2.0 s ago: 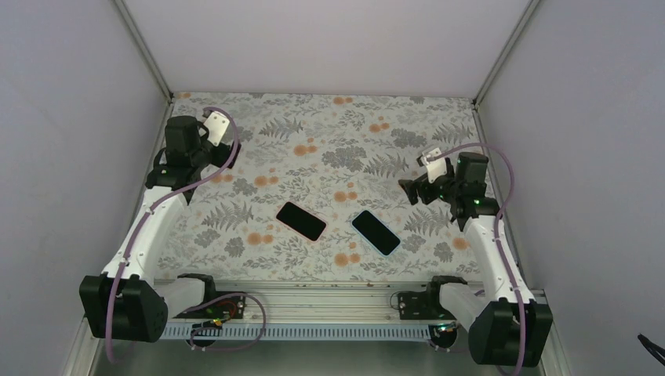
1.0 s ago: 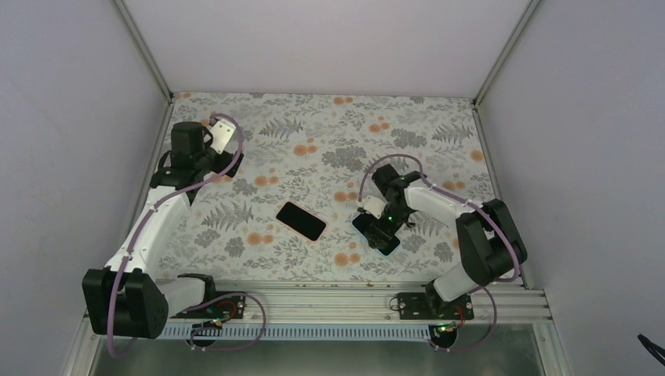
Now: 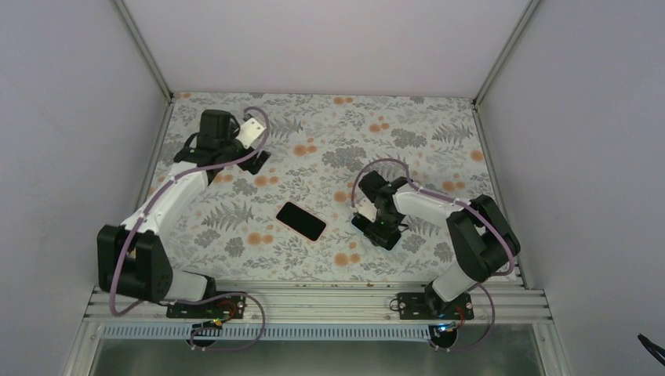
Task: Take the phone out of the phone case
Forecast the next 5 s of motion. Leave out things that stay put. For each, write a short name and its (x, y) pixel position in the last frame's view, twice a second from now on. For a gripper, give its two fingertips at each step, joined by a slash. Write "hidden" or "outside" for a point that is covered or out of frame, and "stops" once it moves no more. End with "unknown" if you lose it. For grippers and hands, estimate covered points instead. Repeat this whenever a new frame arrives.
black phone: (376, 232) (350, 178) (331, 150) (322, 146) (318, 146) (321, 151) (322, 175) (326, 176) (329, 190) (327, 221) (329, 215)
light blue phone case: (376, 232) (350, 178) (331, 150) (322, 146) (318, 146) (321, 151) (322, 175) (326, 176) (329, 189) (328, 220) (330, 214)
robot's left gripper: (244, 133)/(269, 155) (290, 136)/(300, 154) (304, 135)/(311, 145) (309, 136)/(314, 141) (311, 146)/(312, 147) (308, 148)/(308, 151) (311, 172)/(311, 175) (314, 174)/(314, 177) (318, 175)/(318, 178) (318, 213)/(317, 216) (320, 207)/(318, 210)
robot's right gripper: (375, 242)/(388, 224) (355, 192)/(370, 172) (334, 166)/(350, 146) (321, 166)/(336, 146) (318, 166)/(337, 140) (358, 172)/(374, 141) (358, 194)/(357, 168) (356, 199)/(355, 172) (352, 192)/(349, 168) (370, 161)/(371, 141) (366, 214)/(364, 188)

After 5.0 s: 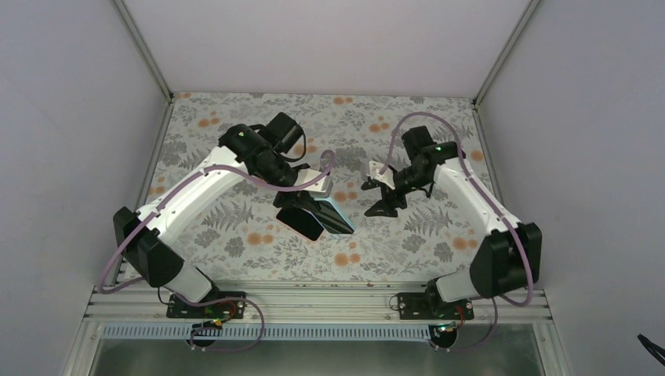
black phone: (329, 215) (330, 212) (330, 208) (330, 208) (328, 202) (324, 197) (316, 191) (308, 178) (309, 147) (348, 90) (359, 65)
light blue phone case: (330, 214) (331, 211) (331, 207) (331, 207) (329, 201) (325, 196) (317, 190) (308, 177) (310, 146) (349, 90) (360, 65)
robot's left gripper: (320, 207)/(318, 210) (321, 204)/(320, 207) (321, 201)/(320, 204) (321, 201)/(320, 204) (319, 198)/(318, 202) (316, 193)/(316, 196) (305, 187)/(305, 190) (294, 170)/(294, 173) (294, 126)/(299, 150) (318, 87)/(331, 127) (335, 74)/(356, 107)
robot's right gripper: (366, 214)/(364, 188) (358, 223)/(354, 199) (358, 226)/(354, 203) (356, 226)/(353, 203) (353, 218)/(352, 199) (350, 203)/(353, 182) (327, 205)/(329, 180) (308, 183)/(308, 159) (304, 159)/(305, 157) (361, 90)/(363, 90) (360, 75)/(362, 75)

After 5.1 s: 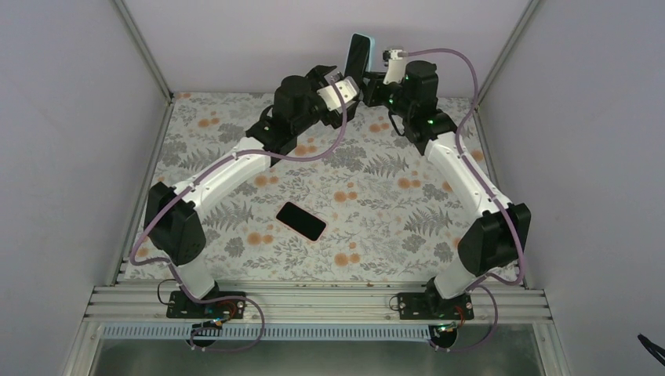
black phone: (359, 63) (362, 56) (356, 55) (355, 55) (300, 97) (231, 170) (237, 191) (244, 190) stops
light blue phone case: (359, 63) (363, 56) (359, 55) (364, 58) (380, 101) (392, 176) (399, 184) stops
robot's left gripper: (336, 69)/(358, 102) (334, 61)/(360, 91) (338, 68)/(354, 79) (346, 74)/(348, 75) (269, 104)/(270, 106) (218, 185)/(218, 187) (229, 178)/(230, 207) (255, 162)/(259, 196) (240, 147)/(253, 163) (221, 138)/(240, 150) (214, 138)/(234, 149)
robot's right gripper: (360, 74)/(362, 74) (360, 68)/(362, 68) (353, 67)/(355, 66) (356, 68)/(358, 67) (413, 105)/(415, 104) (398, 189)/(399, 188) (410, 185)/(436, 175) (368, 192)/(388, 167) (315, 222)/(329, 196) (298, 237)/(310, 211) (299, 237)/(310, 211)

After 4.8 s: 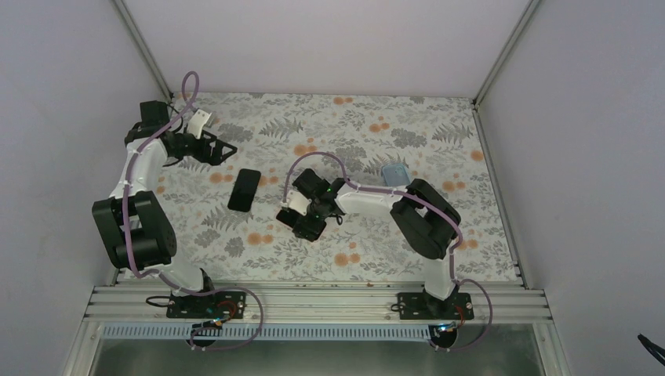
black phone with blue edge: (300, 222) (298, 226) (306, 220) (297, 188) (285, 163) (282, 157) (294, 154) (318, 157) (321, 181) (324, 196) (325, 196)
pink phone case: (300, 222) (298, 226) (306, 220) (297, 188) (285, 163) (282, 157) (294, 154) (319, 156) (322, 180) (325, 194) (326, 194)
robot's left gripper: (216, 138)/(236, 149) (210, 138)/(232, 149) (224, 147)/(243, 159) (256, 157)/(267, 161) (267, 153)/(273, 154) (272, 153)/(274, 153) (284, 146)/(285, 148) (306, 153)/(305, 156) (309, 164)/(309, 168) (306, 188)/(305, 192) (309, 187)/(308, 190)
robot's right gripper: (297, 236)/(309, 210) (297, 240)/(306, 213) (303, 233)/(310, 211) (298, 189)/(309, 167) (285, 175)/(297, 153) (282, 169)/(294, 147) (295, 169)/(307, 137) (337, 187)/(336, 155) (347, 181)/(341, 156) (379, 143)/(381, 119) (365, 200)/(362, 168)

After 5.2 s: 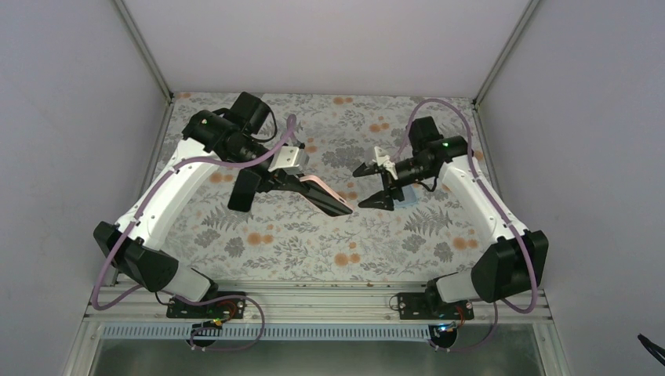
black phone with blue edge: (325, 196) (325, 195) (324, 192) (320, 186) (313, 180) (301, 179) (293, 166) (356, 86) (367, 57) (355, 55) (351, 54)
pink phone case: (326, 194) (326, 194) (325, 191) (321, 185) (314, 179) (302, 178) (293, 165) (357, 86) (368, 57) (356, 55) (353, 54)
robot's left gripper: (309, 187)/(308, 190) (309, 186)/(308, 190) (309, 185)/(308, 188) (306, 179)/(305, 183) (301, 172)/(301, 175) (289, 172)/(288, 176) (287, 124)/(289, 164) (296, 72)/(311, 117) (318, 59)/(339, 97) (340, 64)/(359, 100) (331, 55)/(353, 88)
robot's right gripper: (359, 205)/(355, 175) (355, 211)/(349, 181) (353, 209)/(347, 181) (347, 195)/(347, 167) (336, 181)/(341, 152) (303, 189)/(300, 164) (300, 170)/(300, 169) (373, 94)/(374, 94) (365, 69)/(366, 69) (350, 73)/(352, 73) (349, 72)/(350, 72)

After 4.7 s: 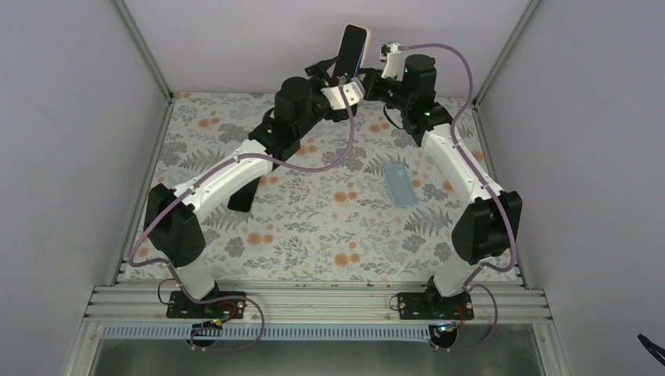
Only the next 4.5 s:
black phone with blue edge: (351, 55) (351, 53) (350, 51) (346, 47) (336, 60) (308, 119) (298, 173) (310, 196) (319, 201) (319, 201)
pink phone case: (352, 55) (353, 53) (352, 51) (352, 48) (366, 66) (406, 131) (433, 177) (441, 186) stops
robot's left gripper: (337, 58)/(357, 93) (329, 53)/(351, 86) (321, 55)/(342, 75) (327, 59)/(339, 69) (327, 72)/(329, 73) (270, 134)/(271, 136) (285, 176)/(285, 177) (303, 200)/(299, 207) (325, 206)/(310, 235) (237, 115)/(256, 144)
robot's right gripper: (349, 73)/(350, 73) (349, 71)/(350, 71) (346, 71)/(347, 70) (340, 68)/(342, 68) (353, 85)/(355, 84) (436, 152)/(437, 152) (442, 197)/(443, 197) (445, 199)/(448, 199) (454, 202)/(482, 196) (460, 164)/(496, 160)

